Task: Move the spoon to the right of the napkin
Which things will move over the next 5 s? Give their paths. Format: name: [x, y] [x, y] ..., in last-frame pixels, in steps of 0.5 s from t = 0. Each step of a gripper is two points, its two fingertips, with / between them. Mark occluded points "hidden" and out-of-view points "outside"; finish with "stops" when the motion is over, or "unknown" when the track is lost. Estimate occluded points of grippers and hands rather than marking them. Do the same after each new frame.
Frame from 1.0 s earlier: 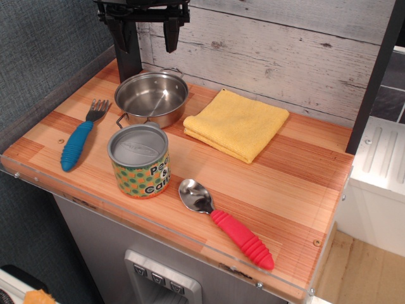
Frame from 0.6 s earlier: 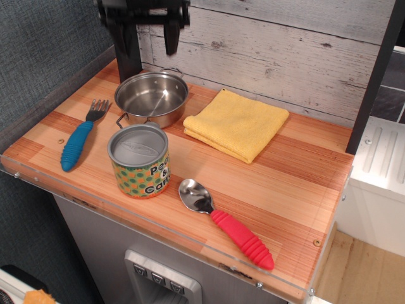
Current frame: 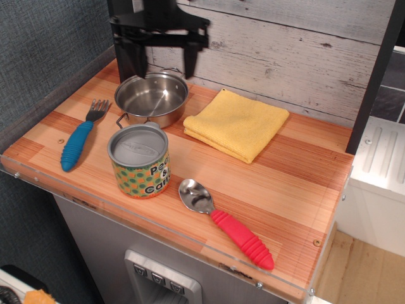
spoon with red handle: [226, 224] [226, 224] [226, 224] [226, 224] [226, 224] [227, 223] [235, 220] [238, 217] [244, 196] [263, 179] [277, 181]
black robot gripper: [141, 79]/[189, 79] [157, 117]/[211, 115] [180, 172]/[234, 165] [201, 207]/[250, 192] [215, 236]/[261, 215] [221, 250]/[262, 229] [230, 243]/[261, 230] [236, 239]/[259, 227] [251, 219]/[266, 202] [272, 197]/[275, 179] [292, 195]/[288, 178]

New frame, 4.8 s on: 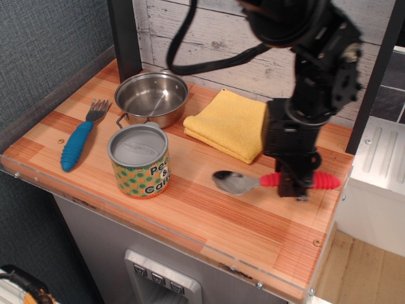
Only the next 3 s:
spoon with red handle: [275, 181] [280, 181] [277, 172] [281, 162] stops
black robot gripper: [290, 196]/[289, 179] [295, 193]/[285, 175] [294, 181]/[280, 165] [297, 169]/[281, 155] [299, 169]/[276, 148] [297, 169]/[270, 141] [284, 158]/[270, 125]

